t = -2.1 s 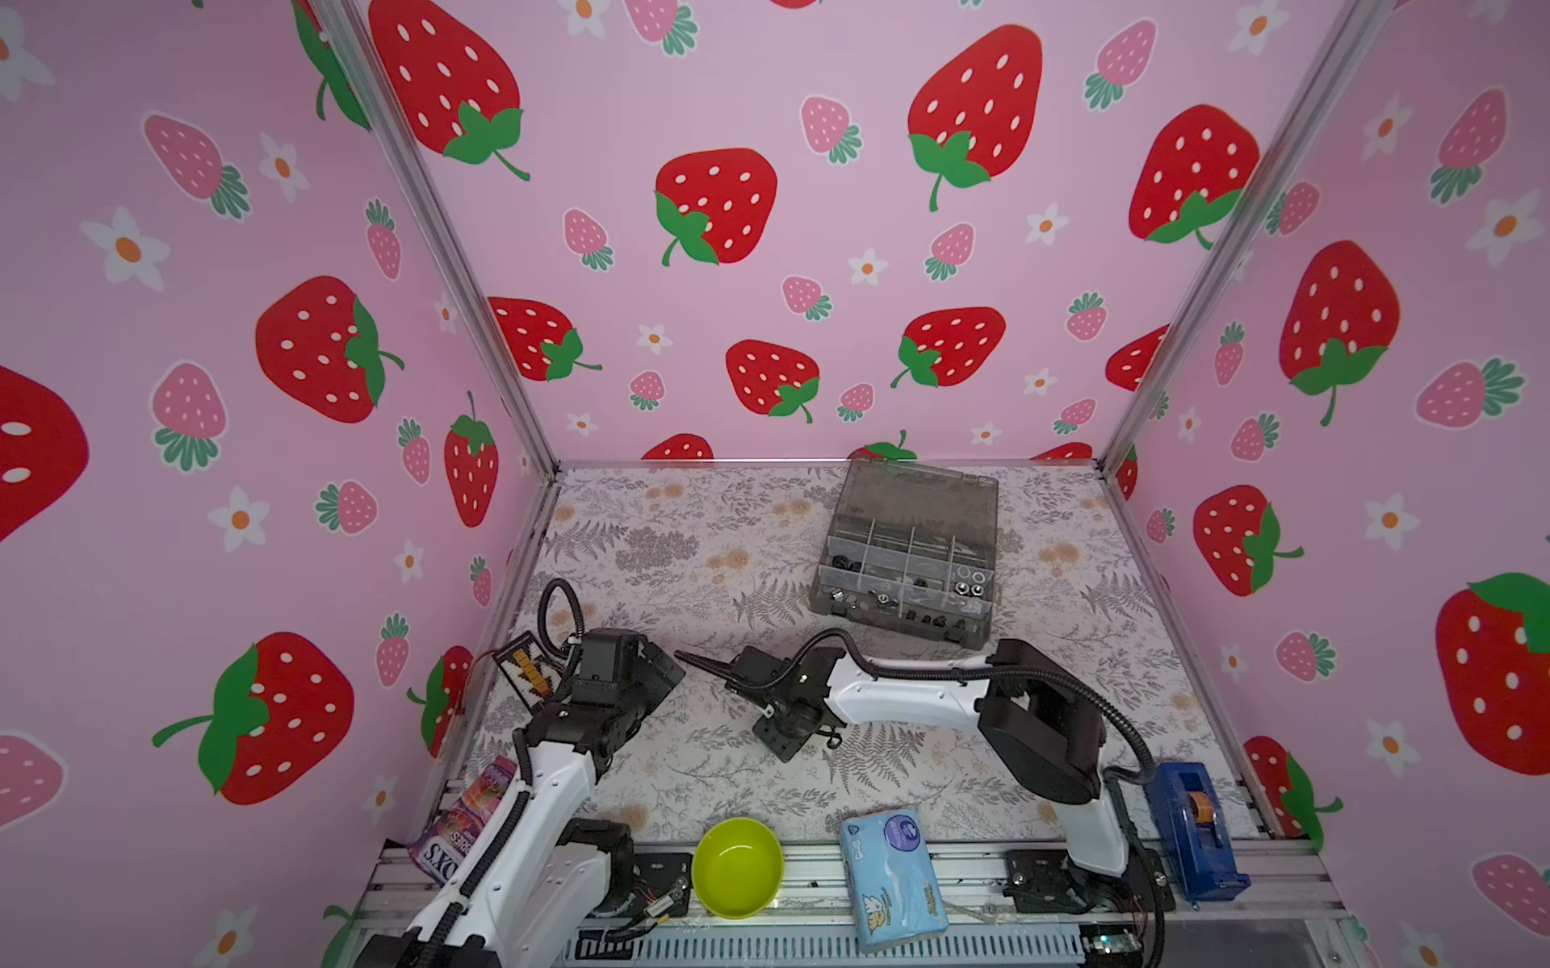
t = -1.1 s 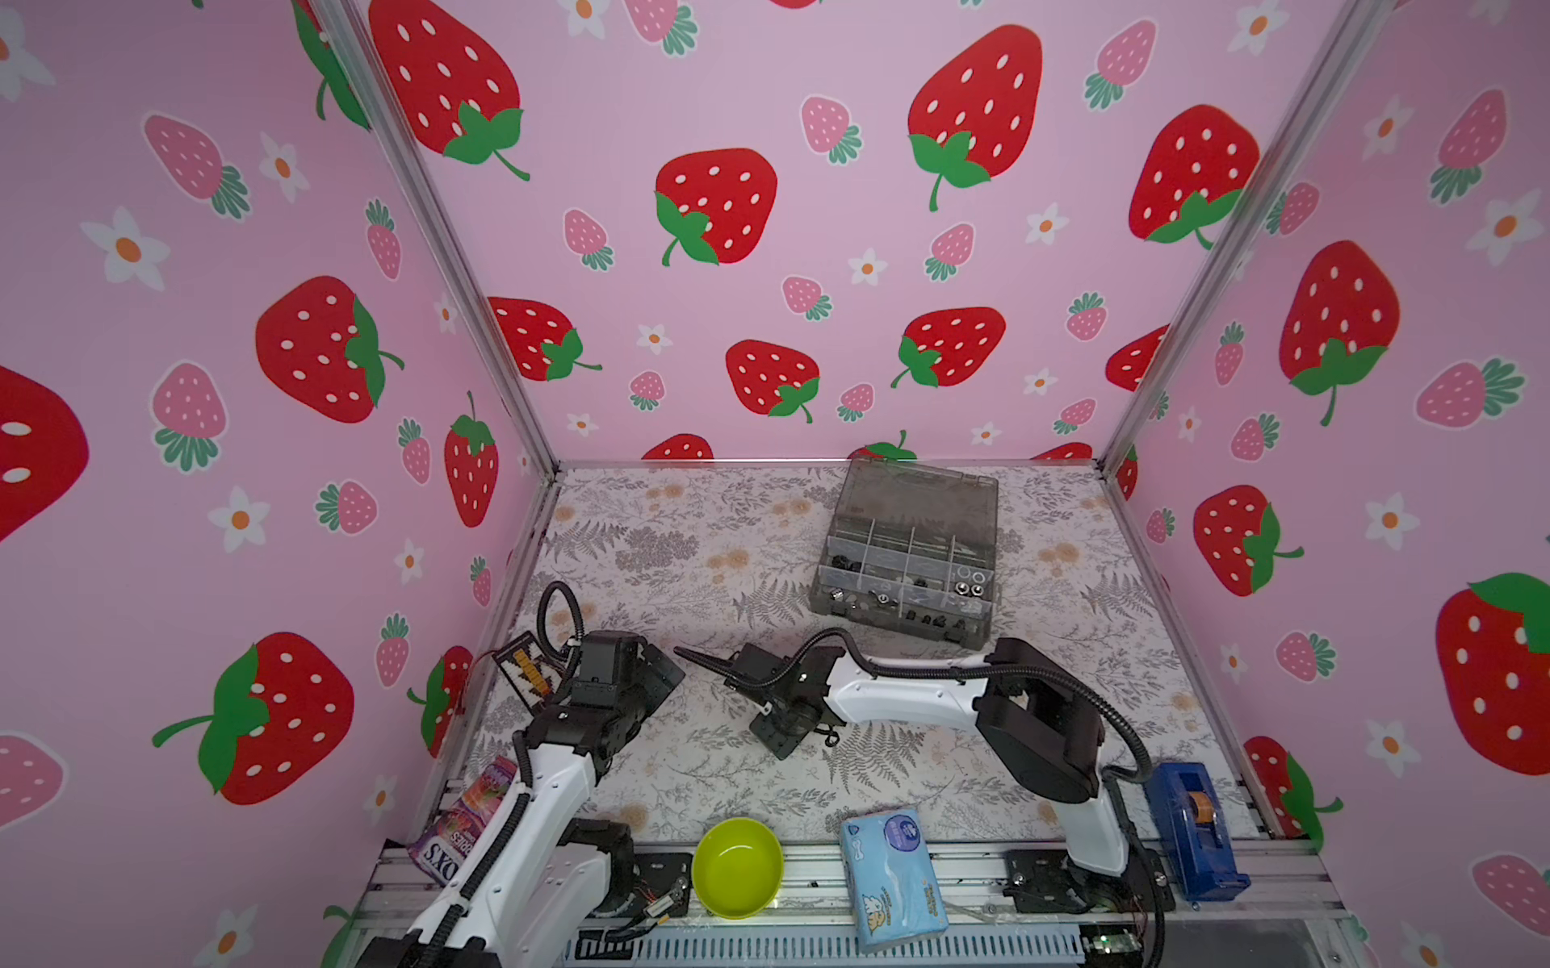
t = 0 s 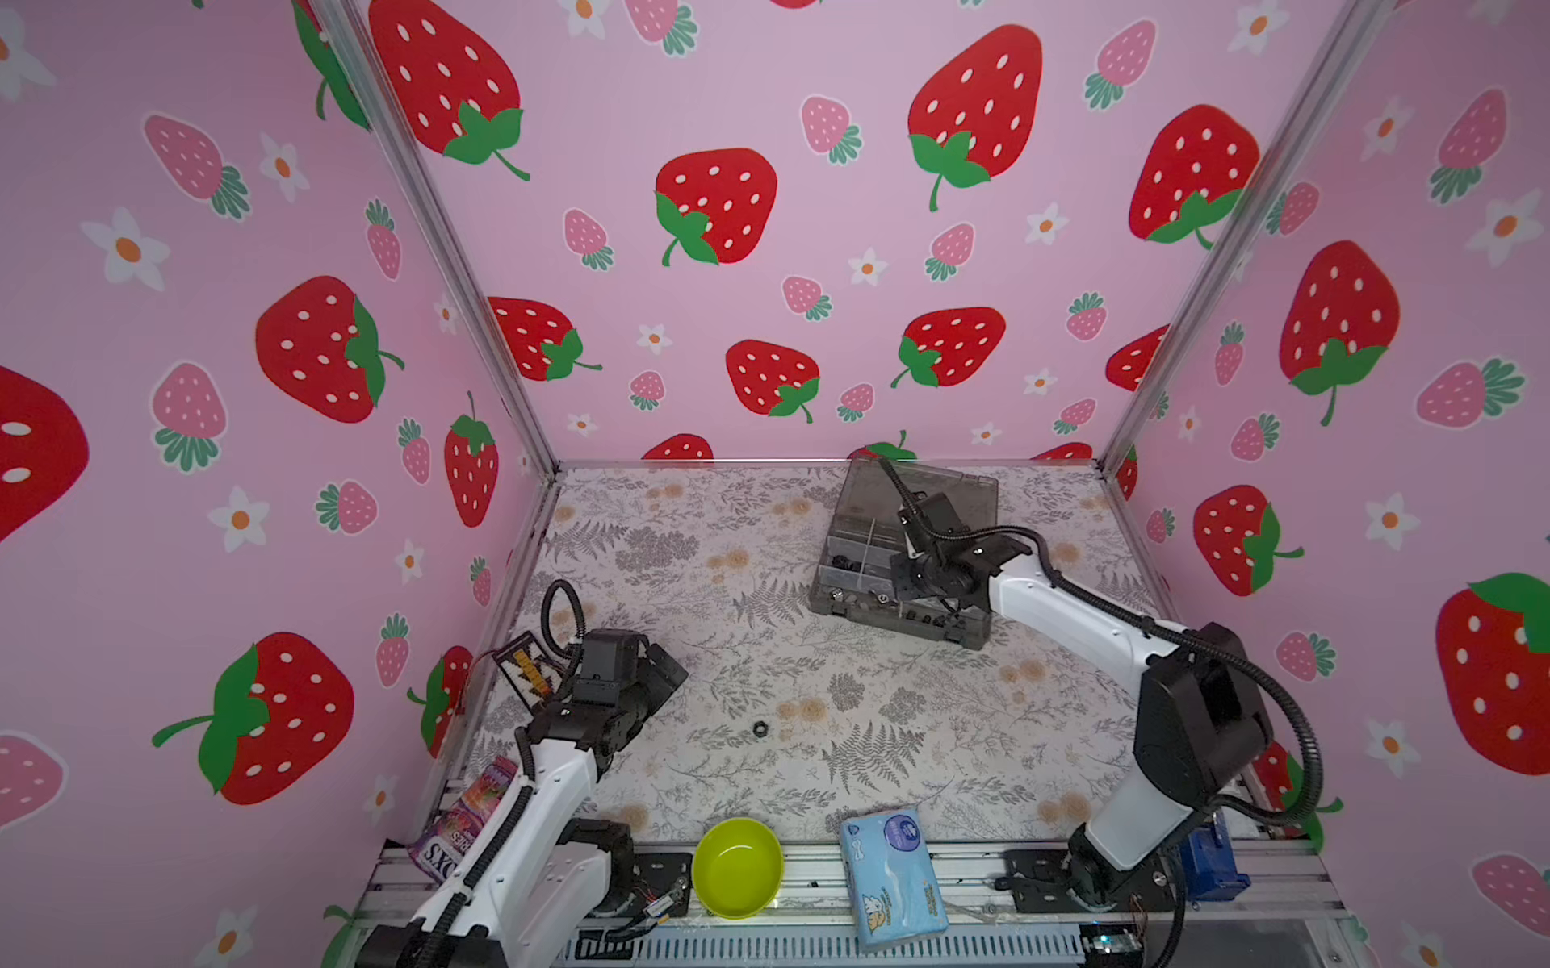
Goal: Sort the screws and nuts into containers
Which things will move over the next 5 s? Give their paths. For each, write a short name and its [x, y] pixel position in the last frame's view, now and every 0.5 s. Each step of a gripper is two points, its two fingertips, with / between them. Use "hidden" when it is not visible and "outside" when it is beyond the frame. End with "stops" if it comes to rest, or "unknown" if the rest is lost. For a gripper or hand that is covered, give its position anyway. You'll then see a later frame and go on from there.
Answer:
robot's right gripper: [900, 575]/[912, 574] [916, 571]/[927, 570] [907, 573]/[927, 572] [863, 595]/[888, 589] [783, 697]/[814, 673] [761, 730]/[790, 701] [759, 746]/[785, 718] [763, 719]/[785, 701] stops

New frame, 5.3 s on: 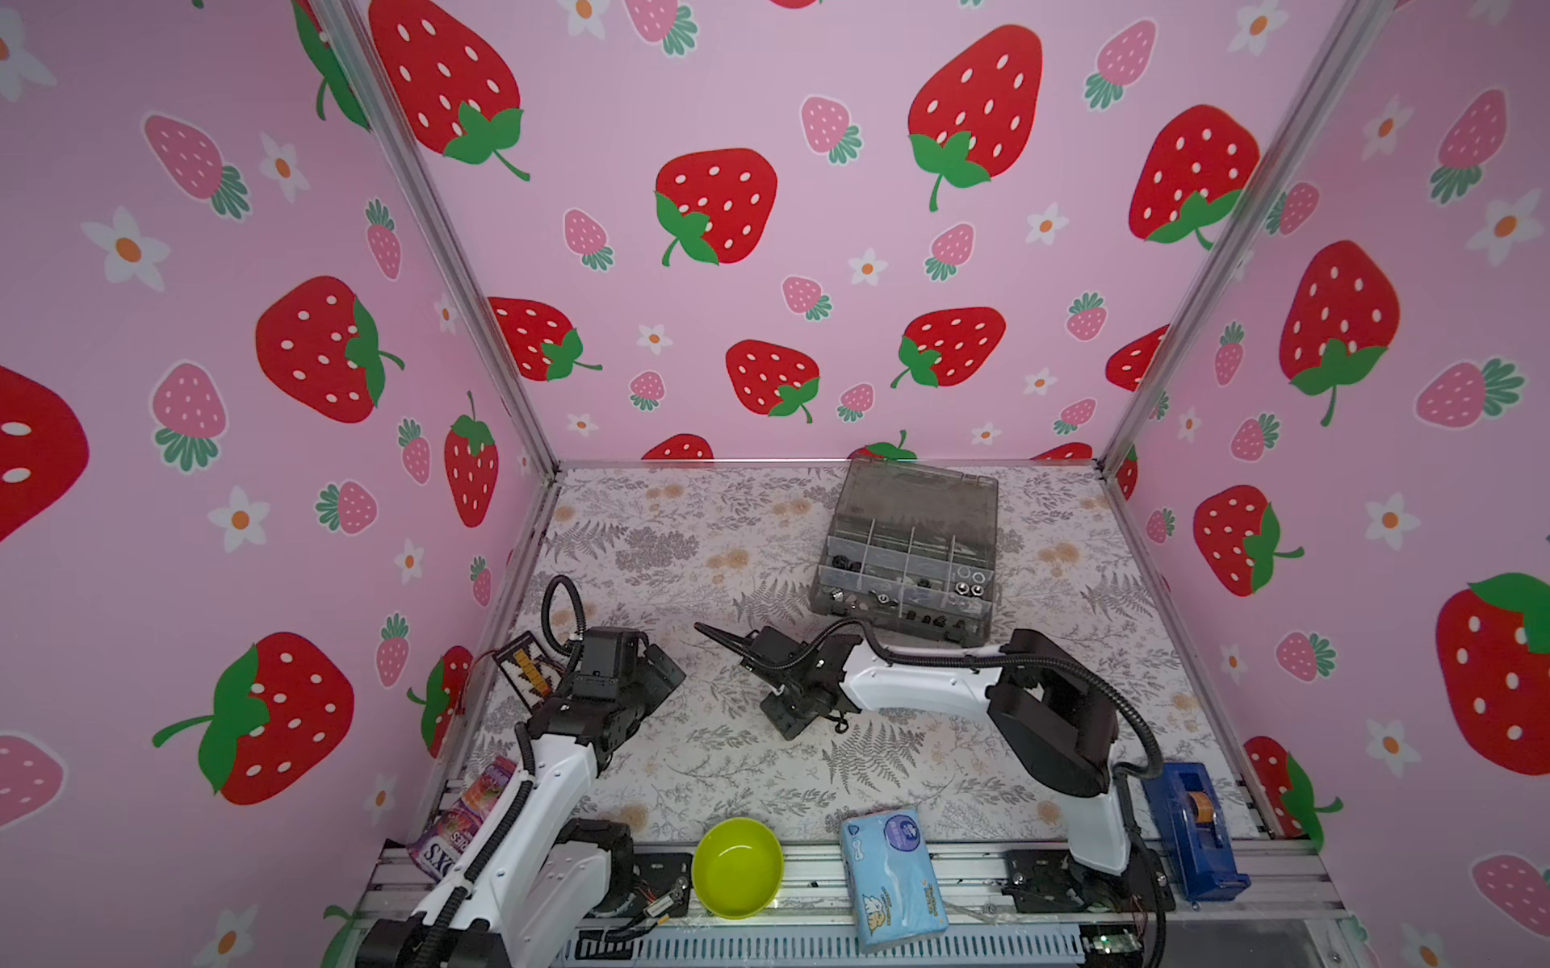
robot's left gripper: [625, 709]/[668, 664] [625, 708]/[669, 663] [627, 705]/[670, 661] [627, 705]/[671, 661] [626, 703]/[670, 659] [597, 692]/[647, 650] [565, 687]/[623, 652] [572, 660]/[634, 639] [597, 634]/[656, 625] [619, 601]/[674, 598] [625, 587]/[679, 587]
robot's right gripper: [782, 710]/[792, 703] [871, 591]/[881, 589] [929, 573]/[939, 573] [921, 573]/[935, 574] [918, 567]/[942, 568] [952, 571]/[1010, 579] [1012, 581]/[1075, 597] [1053, 611]/[1119, 632] [1057, 607]/[1120, 629] [1044, 602]/[1105, 618] [1009, 585]/[1068, 584]

